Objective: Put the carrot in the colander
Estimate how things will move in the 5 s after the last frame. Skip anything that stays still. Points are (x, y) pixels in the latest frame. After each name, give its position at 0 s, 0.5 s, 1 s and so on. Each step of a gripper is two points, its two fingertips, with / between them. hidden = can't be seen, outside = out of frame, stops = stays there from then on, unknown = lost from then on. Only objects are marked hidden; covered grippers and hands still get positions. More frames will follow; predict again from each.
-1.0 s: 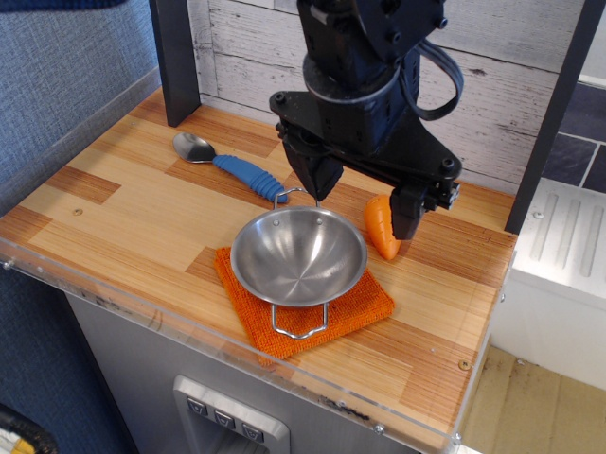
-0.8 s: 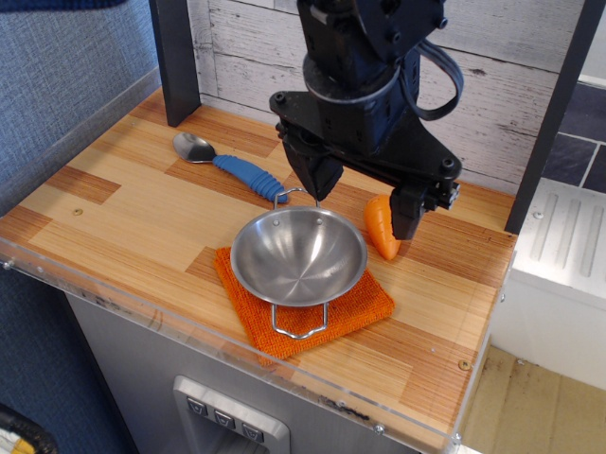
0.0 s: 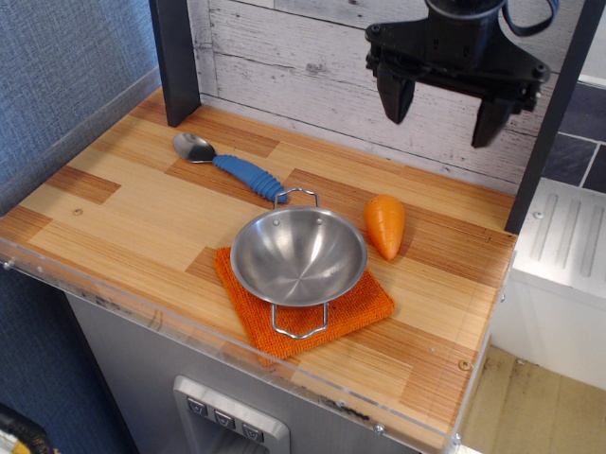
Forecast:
orange toy carrot: (384, 224) (384, 224) (384, 224) (384, 224) (384, 224) (385, 224) (388, 222) (402, 215) (446, 176) (419, 171) (375, 204)
black robot gripper: (397, 123)/(478, 147) (396, 135)/(470, 158) (388, 163)/(457, 188) (378, 180)/(445, 206) (366, 199)/(430, 225) (359, 214)/(418, 239) (362, 222)/(409, 240) (375, 214)/(423, 233) (418, 174)/(469, 193) (390, 170)/(442, 192) (348, 202)/(400, 225)

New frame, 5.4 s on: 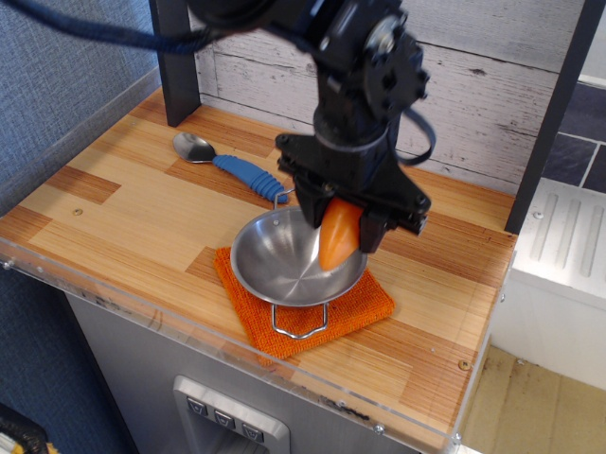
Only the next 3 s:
orange toy carrot: (340, 231) (329, 243) (317, 256) (306, 269) (307, 268) (303, 267) (297, 267)
black robot gripper: (314, 227)/(366, 253) (303, 241)/(355, 265) (292, 255)/(343, 277) (281, 269)/(332, 289) (279, 256)/(345, 279) (290, 223)/(362, 248) (299, 171)/(374, 193)

